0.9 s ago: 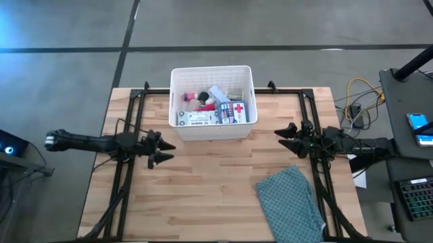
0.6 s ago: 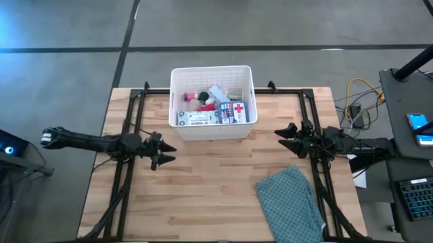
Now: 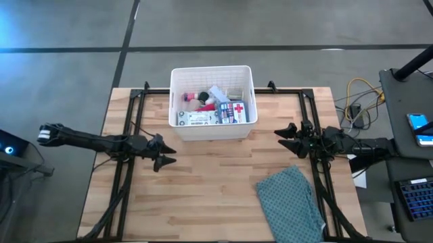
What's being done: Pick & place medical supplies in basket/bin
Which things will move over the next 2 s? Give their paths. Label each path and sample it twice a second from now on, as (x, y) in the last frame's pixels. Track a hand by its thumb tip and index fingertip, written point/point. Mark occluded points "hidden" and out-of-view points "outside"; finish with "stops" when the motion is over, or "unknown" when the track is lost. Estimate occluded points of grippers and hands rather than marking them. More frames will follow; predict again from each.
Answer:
human hand: outside (429, 146)/(420, 139) (421, 142)/(413, 134) outside outside

